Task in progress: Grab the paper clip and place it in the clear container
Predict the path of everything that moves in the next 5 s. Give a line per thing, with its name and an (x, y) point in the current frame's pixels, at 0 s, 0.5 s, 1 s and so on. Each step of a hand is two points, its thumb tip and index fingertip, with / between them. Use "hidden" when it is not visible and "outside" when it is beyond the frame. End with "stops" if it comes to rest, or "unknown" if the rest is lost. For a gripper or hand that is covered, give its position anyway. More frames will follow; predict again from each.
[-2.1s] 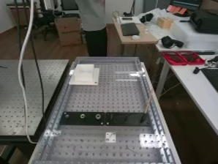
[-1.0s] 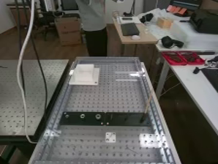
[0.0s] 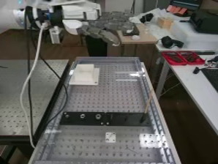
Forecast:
five-fingered robot hand: (118, 44)/(132, 30) (112, 81)/(128, 69) (113, 111)/(130, 100) (118, 136)/(135, 125) (125, 155)/(140, 141) (129, 159)/(144, 144) (131, 162)/(145, 146) (131, 162)/(145, 147) (132, 163)/(145, 149) (135, 163)/(147, 150) (137, 163)/(149, 152)
human hand in black glove on the left: outside (110, 12)/(115, 13) (111, 15)/(116, 16) (113, 20)/(117, 22) (115, 24)/(119, 26) (115, 26)/(120, 28) (115, 27)/(120, 29) (115, 28)/(120, 30) (116, 29)/(120, 31) (116, 30)/(121, 32) (117, 31)/(121, 33)

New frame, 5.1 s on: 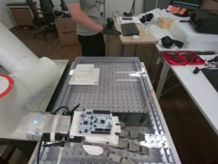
five-fingered robot hand: (137, 163)/(149, 152) (138, 163)/(149, 153) (138, 163)/(149, 153) (140, 163)/(150, 152) (141, 141)/(150, 128) (138, 84)/(144, 71) (134, 52)/(139, 41) (139, 48)/(143, 39) (142, 64)/(147, 58) (142, 67)/(148, 60) (140, 66)/(148, 58)
human hand in black glove on the left: (117, 31)/(122, 33) (117, 32)/(122, 34) (117, 32)/(122, 34) (117, 30)/(122, 32) (116, 22)/(121, 24) (113, 7)/(118, 8) (114, 5)/(118, 6) (117, 9)/(122, 10) (118, 16)/(123, 17) (117, 13)/(122, 14) (115, 7)/(120, 8)

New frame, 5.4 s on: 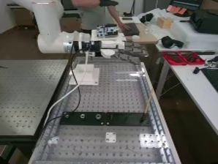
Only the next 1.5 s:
five-fingered robot hand: (140, 64)/(148, 56) (129, 51)/(141, 40) (125, 42)/(139, 30) (124, 41)/(139, 27)

